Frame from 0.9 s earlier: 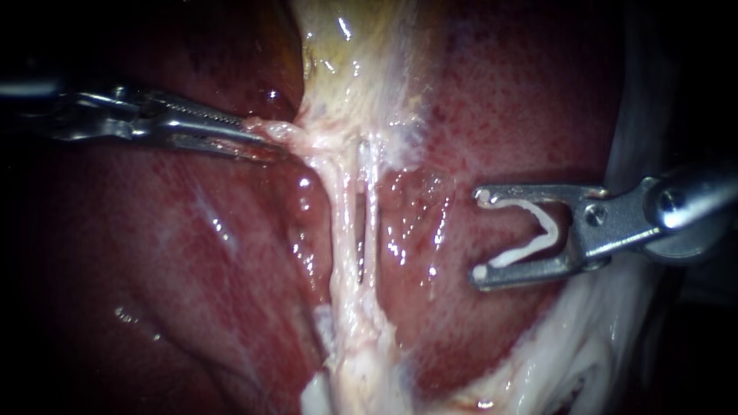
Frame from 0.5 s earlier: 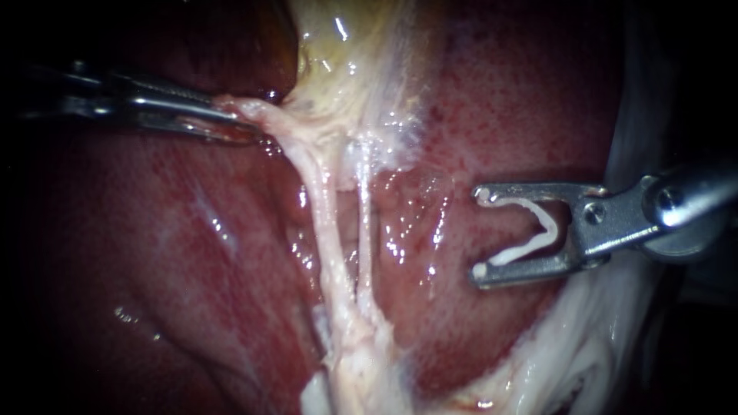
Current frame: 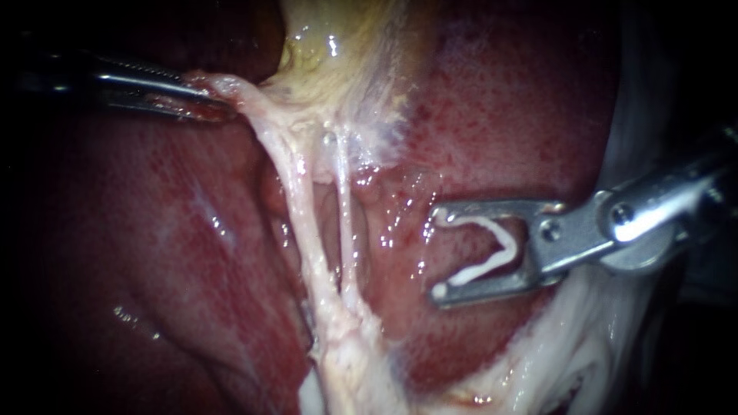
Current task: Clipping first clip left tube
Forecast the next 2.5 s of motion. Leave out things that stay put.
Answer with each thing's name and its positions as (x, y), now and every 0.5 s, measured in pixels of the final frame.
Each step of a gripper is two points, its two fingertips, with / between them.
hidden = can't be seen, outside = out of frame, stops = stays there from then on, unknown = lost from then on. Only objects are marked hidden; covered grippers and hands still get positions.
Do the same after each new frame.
white surgical clip: (476, 252) (382, 289) (364, 297) (345, 305) (314, 324) (311, 342)
thick pale tube: (307, 227) (308, 228) (310, 231) (310, 232) (303, 237) (301, 246)
thin pale tube: (347, 219) (348, 220) (351, 222) (349, 222) (347, 227) (343, 235)
right gripper: (435, 213)/(432, 296) (347, 254)/(338, 329) (332, 265)/(323, 332) (314, 274)/(307, 341) (276, 295)/(271, 364) (272, 317)/(268, 378)

